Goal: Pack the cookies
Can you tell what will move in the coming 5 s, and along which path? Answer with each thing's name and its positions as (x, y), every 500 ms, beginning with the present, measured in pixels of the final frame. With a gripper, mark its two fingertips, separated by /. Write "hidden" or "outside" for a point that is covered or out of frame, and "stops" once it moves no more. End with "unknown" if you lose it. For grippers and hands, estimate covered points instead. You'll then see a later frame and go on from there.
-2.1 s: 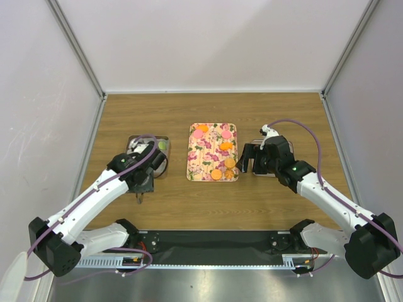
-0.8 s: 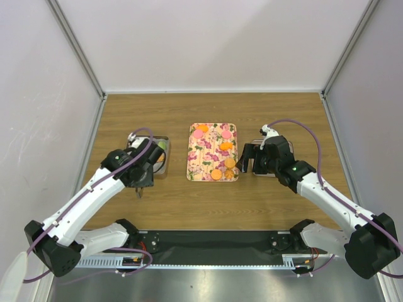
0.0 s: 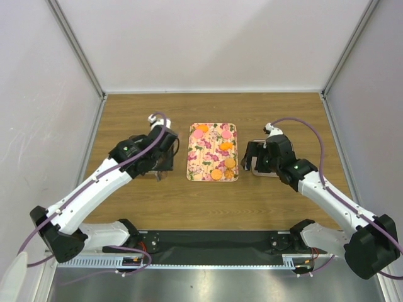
metal tongs: (165, 157) (193, 159) (227, 180) (257, 200) (277, 204) (283, 204) stops
robot's left gripper: (162, 163)/(171, 163) (187, 165)/(195, 167) (218, 188)/(225, 193) (244, 202)/(249, 210) (262, 204)/(266, 213) (270, 204)/(274, 215) (271, 200)/(276, 215) (267, 198)/(273, 214) (269, 188)/(276, 205) (235, 182)/(248, 195) (194, 171)/(209, 178)
robot's right gripper: (242, 162)/(261, 164) (250, 159)/(270, 163) (263, 147)/(284, 153) (279, 123)/(300, 132) (279, 121)/(300, 131) (282, 123)/(304, 133) (284, 126)/(306, 136) (285, 127)/(307, 137) (288, 127)/(310, 138) (291, 133)/(309, 145) (293, 148)/(303, 155)

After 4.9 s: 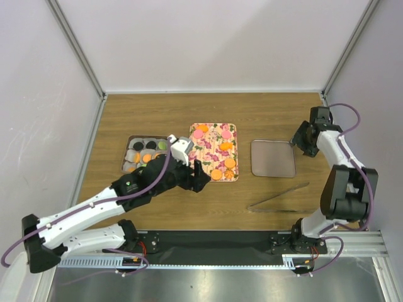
square rose-gold tin lid: (273, 158) (273, 158) (273, 151) (273, 148) (274, 141) (259, 135) (238, 136) (232, 138) (220, 142) (213, 147) (207, 152)
robot's left gripper: (195, 171)/(210, 178) (191, 176)/(205, 183) (190, 176)/(204, 184) (188, 174)/(203, 180) (193, 164)/(208, 169) (208, 141)/(222, 142) (216, 136)/(227, 135) (221, 135)/(221, 135) (209, 139)/(210, 139) (198, 151)/(199, 151) (194, 152)/(195, 151)
robot's right gripper: (293, 146)/(304, 153) (292, 158)/(297, 160) (294, 156)/(294, 156) (296, 156)/(296, 156) (298, 148)/(298, 148) (285, 137)/(285, 137) (260, 140)/(260, 140) (258, 141)/(258, 141) (230, 141)/(249, 137) (208, 169)/(224, 154) (200, 174)/(214, 157)

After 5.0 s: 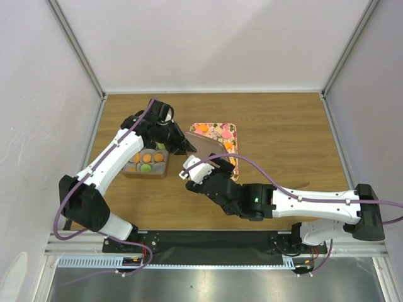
square rose-gold tin lid: (207, 152) (209, 153) (211, 152) (213, 149) (215, 146) (211, 139) (180, 122) (155, 128) (143, 135) (142, 141) (141, 144)
robot's left gripper: (194, 152)/(195, 151) (194, 151)/(195, 150) (195, 151)/(196, 150) (196, 150)/(199, 147) (178, 143)/(190, 126) (133, 121)/(143, 104) (106, 146)/(116, 129) (104, 144)/(116, 127) (105, 147)/(118, 131) (108, 151)/(122, 135) (110, 151)/(123, 136)
robot's right gripper: (201, 174)/(215, 157) (200, 173)/(210, 158) (206, 162)/(210, 155) (209, 160)/(210, 158) (212, 158)/(214, 156) (209, 142)/(211, 140) (183, 118)/(185, 118) (166, 122)/(166, 123) (151, 131)/(152, 132) (152, 136)/(152, 137) (150, 139)/(151, 140)

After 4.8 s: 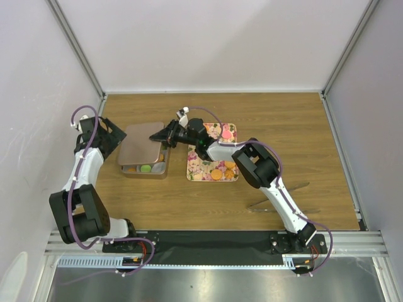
square rose-gold tin lid: (141, 143) (142, 145) (142, 147) (142, 151) (145, 152) (148, 152) stops
robot's left gripper: (110, 151)/(123, 136) (112, 151)/(125, 137) (115, 153)/(128, 138) (117, 153)/(130, 139) (118, 154)/(131, 140) (121, 156)/(135, 142) (122, 156)/(136, 143) (124, 156)/(138, 143) stops
robot's right gripper: (151, 138)/(151, 139) (151, 140)/(152, 141) (151, 142)/(152, 143) (152, 145)/(153, 146) (155, 145)/(156, 146) (161, 147)/(162, 148) (168, 146)/(169, 148) (174, 145)/(176, 150) (173, 145)/(178, 151) (169, 150)/(175, 155) (170, 151)/(175, 155)

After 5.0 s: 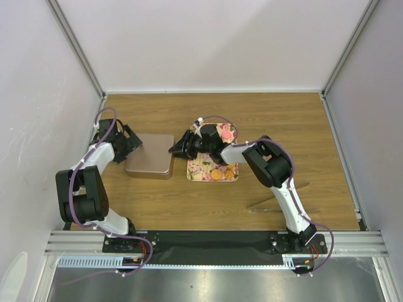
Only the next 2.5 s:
robot's left gripper: (127, 157)/(141, 145) (127, 157)/(141, 145) (128, 158)/(141, 145) (128, 158)/(142, 145) (116, 138)/(132, 125) (145, 126)/(166, 125)
robot's right gripper: (170, 151)/(175, 155) (170, 152)/(175, 155) (170, 152)/(175, 155) (170, 151)/(178, 154) (171, 130)/(182, 132) (216, 121)/(233, 122)

